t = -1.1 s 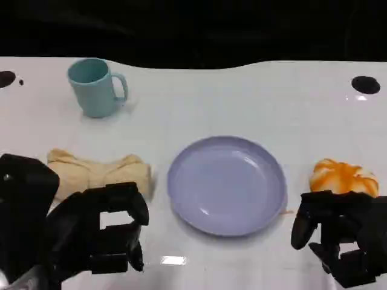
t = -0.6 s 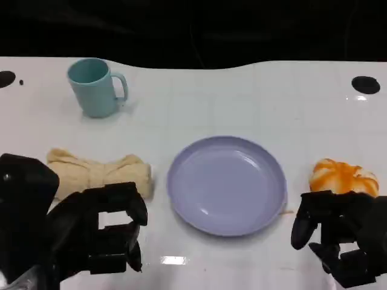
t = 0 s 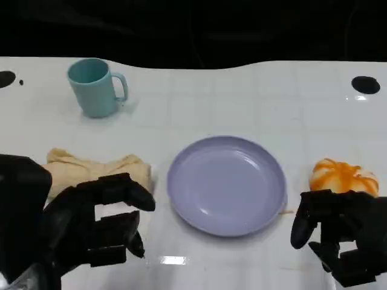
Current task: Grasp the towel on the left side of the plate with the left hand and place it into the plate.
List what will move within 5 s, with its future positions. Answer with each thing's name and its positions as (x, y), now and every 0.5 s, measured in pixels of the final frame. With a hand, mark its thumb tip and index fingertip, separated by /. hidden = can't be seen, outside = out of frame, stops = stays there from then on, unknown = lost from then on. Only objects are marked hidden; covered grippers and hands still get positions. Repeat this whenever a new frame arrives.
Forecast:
rolled beige towel: (99, 178) (99, 178) (99, 178) (98, 177) (97, 175) (103, 182) (118, 159) (177, 155) (210, 182) (225, 181) (226, 174)
left black robot hand: (137, 212)/(152, 208) (141, 205)/(149, 157) (110, 192)/(133, 129) (104, 188)/(125, 136) (104, 185)/(119, 152) (107, 195)/(120, 169) (119, 178)/(131, 150) (176, 173)/(191, 143) (211, 197)/(227, 169) (213, 200)/(249, 161) (193, 188)/(220, 165)
right black robot hand: (309, 243)/(296, 247) (304, 244)/(290, 248) (302, 242)/(289, 246) (301, 242)/(288, 246) (301, 243)/(287, 247) (301, 245)/(287, 250) (301, 246)/(287, 250) (300, 245)/(287, 250) (300, 246)/(286, 250) (300, 245)/(286, 249) (296, 243)/(281, 247)

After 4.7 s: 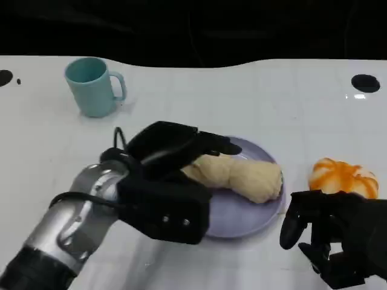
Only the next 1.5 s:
left black robot hand: (209, 195)/(241, 150) (183, 184)/(206, 175) (122, 204)/(139, 211) (133, 218)/(139, 219)
right black robot hand: (299, 244)/(285, 248) (293, 243)/(279, 247) (292, 240)/(278, 243) (310, 238)/(297, 242)

